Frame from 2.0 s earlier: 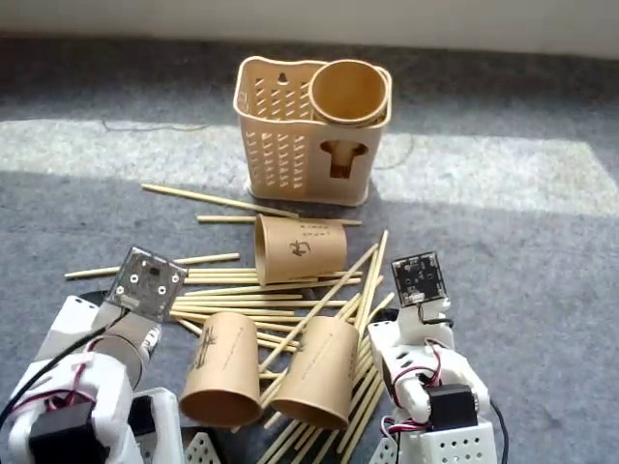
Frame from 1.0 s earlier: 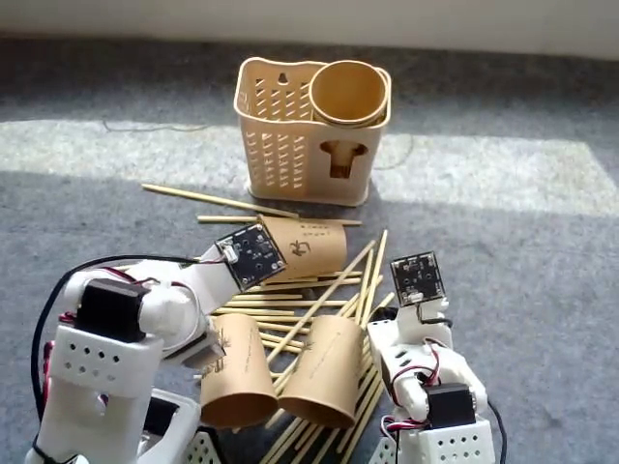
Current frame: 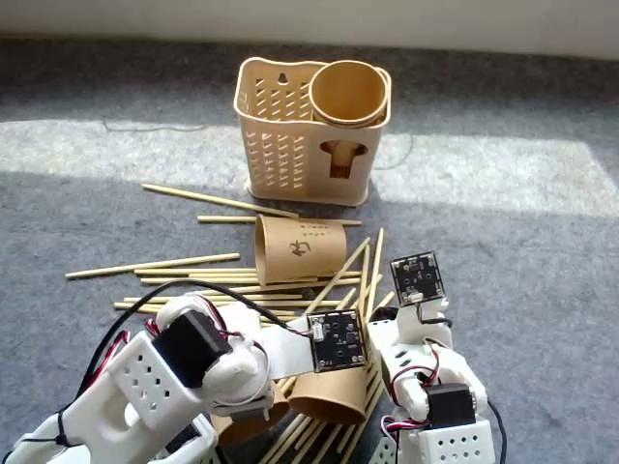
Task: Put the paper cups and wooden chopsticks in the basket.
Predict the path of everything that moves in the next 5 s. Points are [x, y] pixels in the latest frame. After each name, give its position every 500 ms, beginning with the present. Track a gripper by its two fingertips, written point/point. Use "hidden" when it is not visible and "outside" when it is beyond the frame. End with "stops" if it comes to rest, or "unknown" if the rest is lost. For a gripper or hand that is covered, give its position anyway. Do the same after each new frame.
brown paper cup: [245, 388] [237, 379] [230, 371] [224, 363] [213, 354] [200, 338] [204, 316] [194, 299] [172, 288] [167, 285] [165, 284]
brown paper cup: [330, 368] [327, 358] [326, 356] stops
left gripper: [228, 387]/[242, 416] [215, 382]/[235, 401] [213, 378]/[229, 393] [211, 375]/[223, 385] [207, 368]/[214, 373] [200, 347]/[207, 352] [205, 322]/[212, 327] [197, 302]/[204, 306] [178, 288]/[185, 290] stops

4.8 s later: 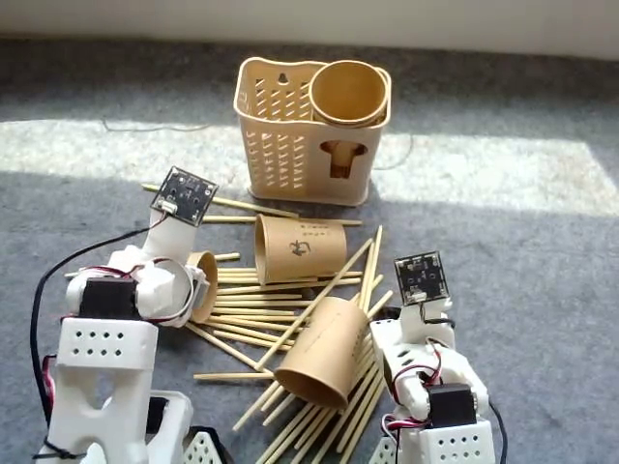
brown paper cup: [166, 285] [162, 282] [178, 269] [192, 241] [225, 204] [272, 167] [307, 119] [345, 103] [358, 92] [348, 79] [342, 71]
brown paper cup: [300, 249] [298, 239] [297, 230] [297, 224] stops
left gripper: [179, 287]/[188, 289] [178, 285]/[186, 287] [171, 266]/[178, 268] [164, 231]/[171, 233] [182, 187]/[189, 189] [221, 148]/[228, 151] [249, 105]/[257, 107] [290, 88]/[298, 92] [309, 76]/[317, 80] [299, 63]/[307, 66] [291, 56]/[299, 58]

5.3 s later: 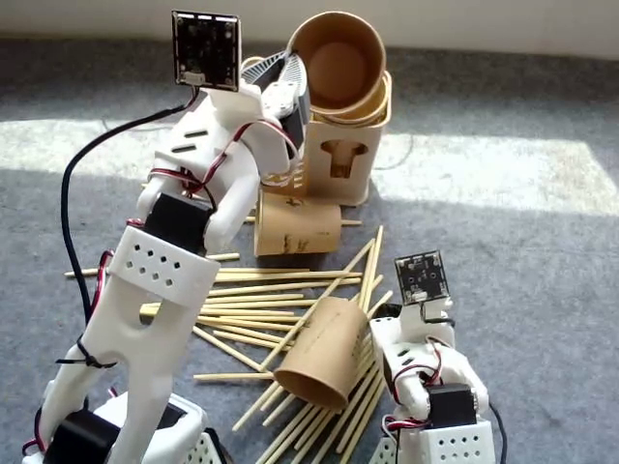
brown paper cup: [338, 66] [343, 79] [344, 83] [346, 88] [347, 95] stops
left gripper: [285, 52]/[294, 54] [294, 70]/[305, 72] [294, 74]/[325, 76] [277, 68]/[312, 69] [257, 61]/[290, 61] [233, 93]/[270, 96] [193, 153]/[229, 157] [150, 213]/[184, 217] [137, 268]/[168, 269] [143, 276]/[171, 276] [143, 271]/[170, 271]
right gripper: [385, 306]/[407, 305] [385, 306]/[407, 305] [385, 306]/[407, 305] [385, 306]/[407, 305] [385, 306]/[407, 305] [385, 306]/[407, 305] [388, 306]/[410, 304] [393, 304]/[414, 303] [393, 304]/[414, 303] [399, 291]/[416, 289] [389, 302]/[406, 296]

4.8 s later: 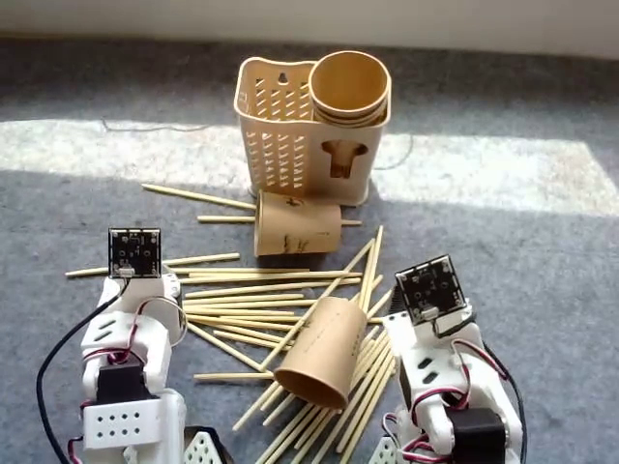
brown paper cup: [323, 352] [323, 352] [323, 352] [323, 352] [325, 346] [335, 316] [343, 291] [338, 299] [338, 300] [354, 286] [349, 269]
wooden chopstick: [269, 277] [269, 277] [269, 277] [269, 277] [268, 277] [262, 275] [257, 274] stops
right gripper: [398, 285]/[414, 282] [380, 321]/[397, 311] [357, 351]/[377, 332] [338, 374]/[360, 344] [334, 373]/[356, 343] [343, 340]/[364, 319] [353, 310]/[373, 297] [367, 305]/[386, 292] [346, 334]/[371, 315] [366, 311]/[378, 304] [375, 282]/[384, 276]

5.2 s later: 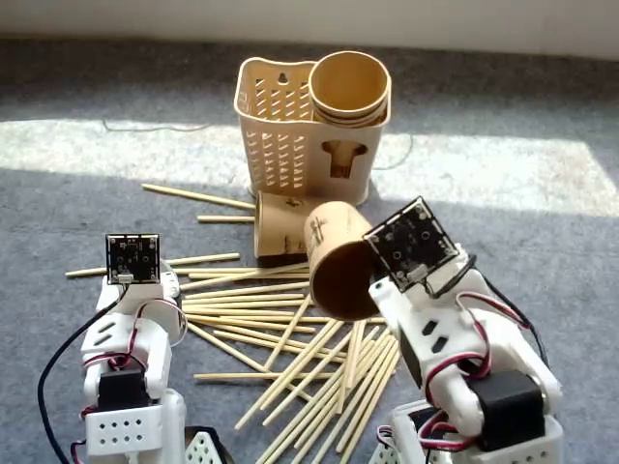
brown paper cup: [346, 261] [348, 183] [350, 104] [351, 98] [360, 97] [376, 82] [364, 69] [344, 82] [345, 91] [346, 93] [348, 97]
right gripper: [378, 268]/[387, 263] [387, 190]/[394, 180] [396, 112]/[401, 98] [380, 97]/[392, 88] [391, 89]/[403, 81] [400, 60]/[414, 53] [372, 39]/[387, 34] [351, 53]/[372, 50] [350, 82]/[381, 78] [351, 96]/[386, 91] [341, 118]/[376, 112]

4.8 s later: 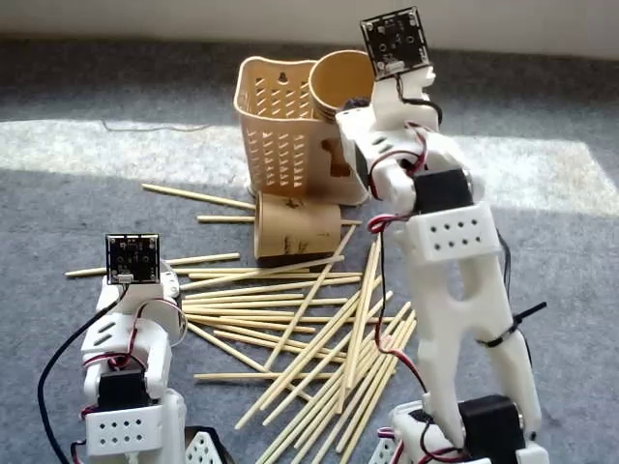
left gripper: [144, 265]/[167, 265] [144, 265]/[167, 265] [144, 265]/[167, 265] [144, 265]/[167, 265] [144, 265]/[167, 265] [144, 265]/[167, 265] [145, 248]/[160, 248] [169, 238]/[185, 239] [203, 246]/[238, 256] [234, 240]/[265, 254] [251, 243]/[275, 260]
right gripper: [355, 100]/[389, 95] [321, 147]/[356, 137] [287, 194]/[322, 179] [260, 233]/[297, 214] [265, 238]/[302, 218] [277, 240]/[313, 222] [330, 242]/[369, 232] [383, 266]/[423, 261] [400, 288]/[435, 288] stops

